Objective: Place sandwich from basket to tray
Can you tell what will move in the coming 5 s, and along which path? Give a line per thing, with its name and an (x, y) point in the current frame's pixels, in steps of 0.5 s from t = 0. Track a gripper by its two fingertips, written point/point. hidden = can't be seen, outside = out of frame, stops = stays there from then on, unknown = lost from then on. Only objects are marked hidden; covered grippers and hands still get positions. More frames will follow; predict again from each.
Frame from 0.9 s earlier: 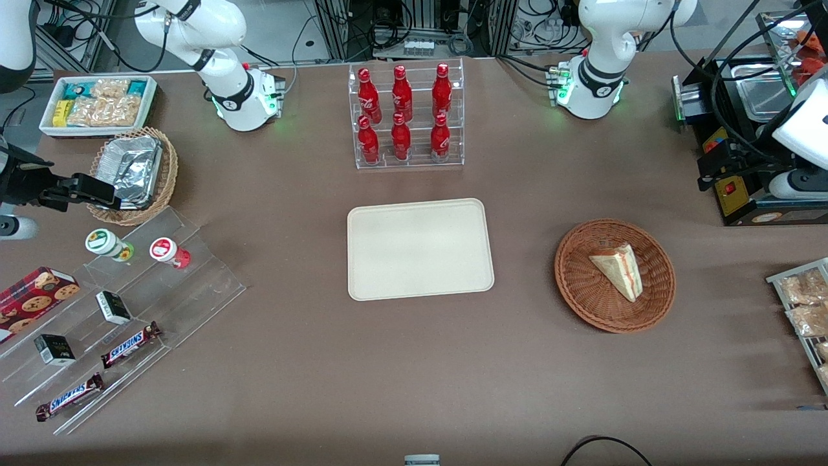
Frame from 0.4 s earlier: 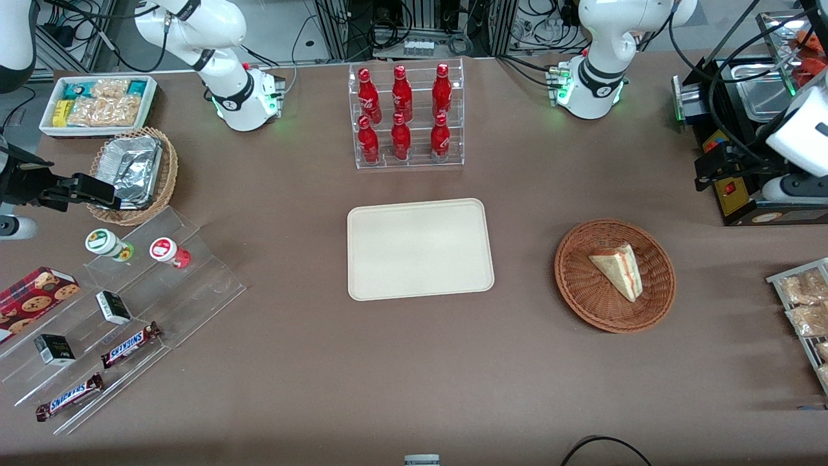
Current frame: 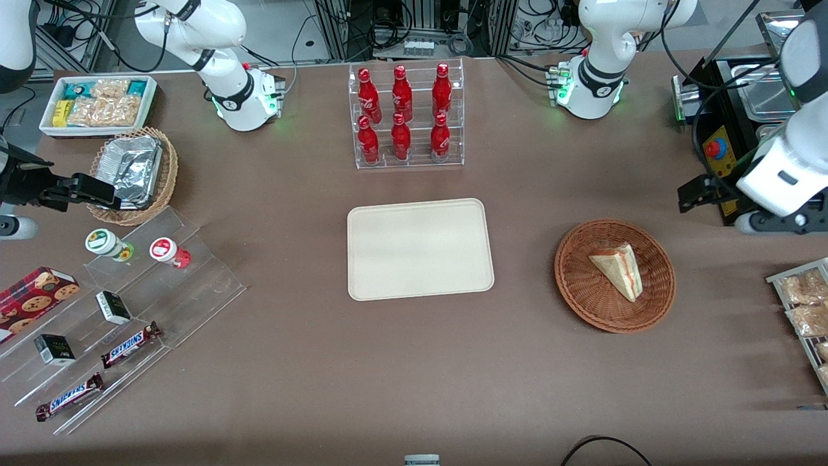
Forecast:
wrapped triangular sandwich: (620, 269) (620, 269) (620, 269) (620, 269) (620, 269) (620, 269) (622, 271) (613, 268) (539, 262) (470, 255) (433, 250)
gripper: (683, 208)/(735, 208) (661, 246)/(703, 236) (634, 266)/(663, 246) (620, 264)/(648, 245) (612, 260)/(640, 241) (607, 262)/(633, 244) (616, 263)/(626, 256) (615, 253)/(621, 250) (535, 233)/(542, 232) (455, 224)/(462, 223) (430, 230)/(436, 229)

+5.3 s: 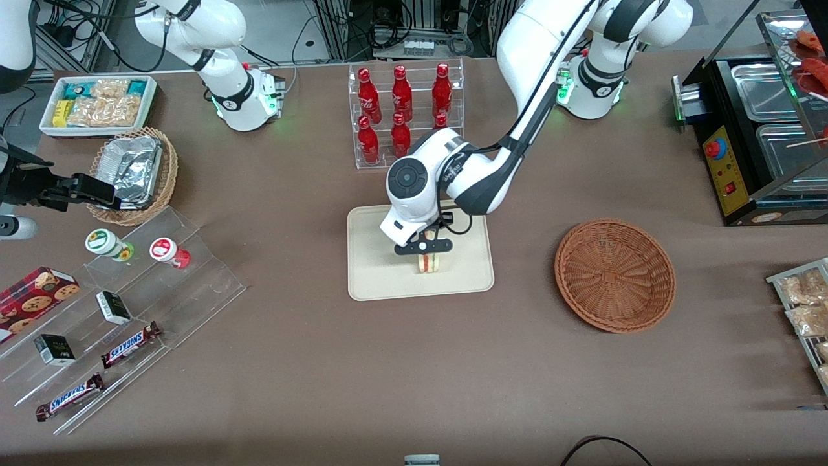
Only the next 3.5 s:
gripper: (425, 230)/(431, 230) (420, 230)/(425, 230) (413, 228)/(428, 227) (421, 238)/(458, 231) (485, 234)/(528, 220) (574, 216)/(622, 204) (655, 197)/(707, 190) (694, 179)/(748, 174)

